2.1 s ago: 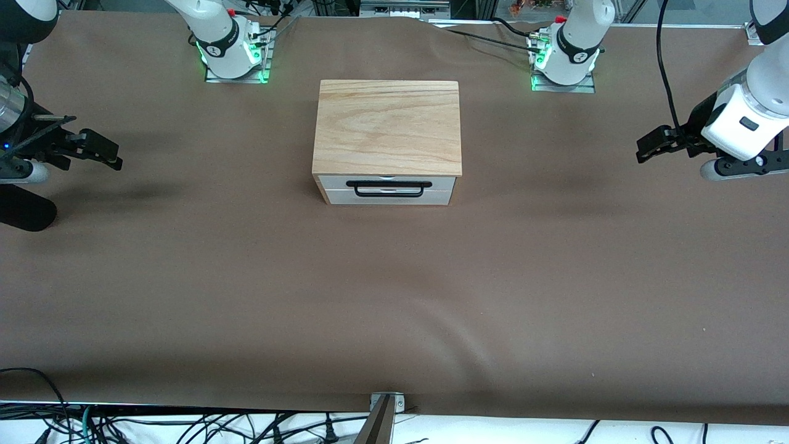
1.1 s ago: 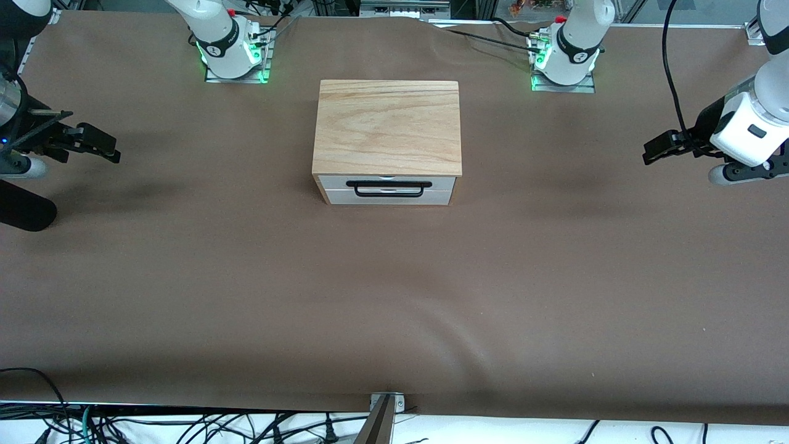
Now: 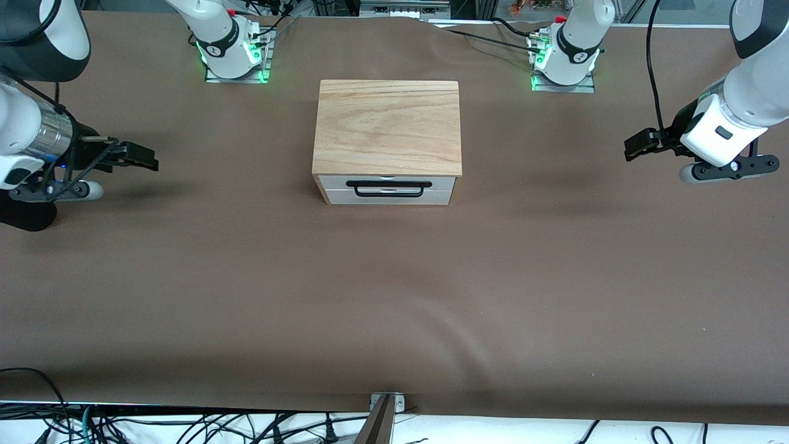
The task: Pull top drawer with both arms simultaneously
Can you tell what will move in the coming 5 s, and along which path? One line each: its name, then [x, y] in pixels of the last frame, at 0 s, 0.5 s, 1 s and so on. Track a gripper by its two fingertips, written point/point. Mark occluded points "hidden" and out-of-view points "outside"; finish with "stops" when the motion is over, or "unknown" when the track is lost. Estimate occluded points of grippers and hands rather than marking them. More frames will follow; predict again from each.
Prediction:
robot's left gripper: [628, 155]/[673, 151] [618, 167]/[662, 163] [553, 207]/[587, 204] [481, 216]/[503, 219] [438, 214]/[449, 222] [412, 195]/[418, 209] [413, 192]/[416, 208] [412, 197]/[414, 205] [412, 192]/[413, 200] stops
robot's right gripper: [112, 168]/[154, 166] [175, 183]/[201, 181] [253, 198]/[263, 191] [321, 205]/[318, 194] [347, 203]/[348, 194] [364, 199]/[364, 191] stops

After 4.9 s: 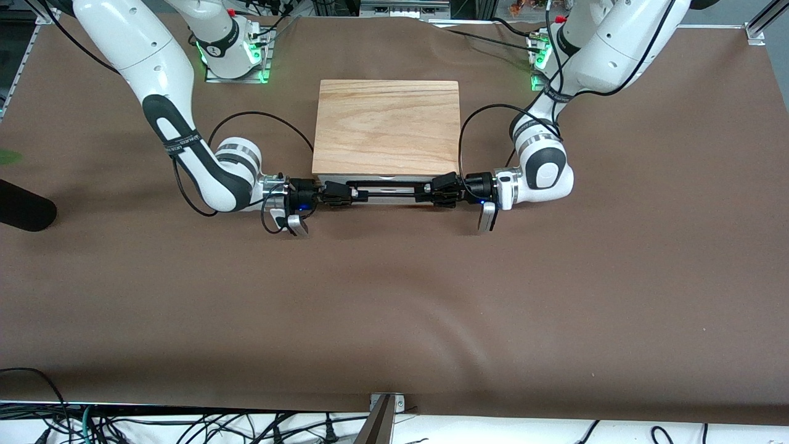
white-fronted wooden drawer with black handle: [387, 147] [387, 147] [387, 147] [387, 148] [387, 150] [387, 153] [387, 157] [387, 162] [387, 170] [388, 176] [388, 181]
robot's left gripper: [414, 191]/[415, 198] [414, 192]/[414, 197] [414, 192]/[414, 195] [414, 193]/[415, 196] [415, 194]/[416, 197] [416, 198]/[416, 201] [416, 204]/[416, 206] [416, 211]/[416, 213] [416, 218]/[416, 220] [416, 225]/[416, 227] [417, 231]/[417, 232]
robot's right gripper: [369, 196]/[369, 194] [369, 196]/[369, 194] [369, 196]/[369, 193] [370, 196]/[369, 194] [370, 198]/[370, 196] [370, 202]/[370, 200] [370, 208]/[370, 205] [369, 215]/[369, 213] [369, 222]/[369, 220] [369, 229]/[369, 227] [369, 235]/[369, 233]

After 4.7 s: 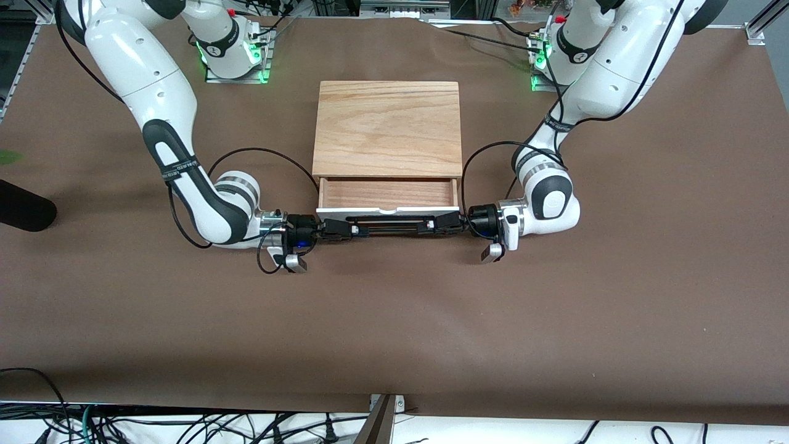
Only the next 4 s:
white-fronted wooden drawer with black handle: [388, 179] [388, 184] [388, 189] [386, 194] stops
robot's left gripper: [417, 228]/[417, 229] [417, 235]/[417, 237] [417, 241]/[417, 242] [422, 246]/[422, 247] [441, 249]/[439, 251] [455, 251]/[454, 254] [498, 250]/[505, 253] [559, 221]/[584, 225] [623, 203]/[662, 207]
robot's right gripper: [370, 232]/[370, 230] [369, 239]/[369, 238] [370, 245]/[369, 244] [367, 248]/[366, 247] [351, 260]/[351, 258] [330, 269]/[331, 260] [273, 256]/[293, 242] [173, 198]/[214, 190] [51, 141]/[100, 144]

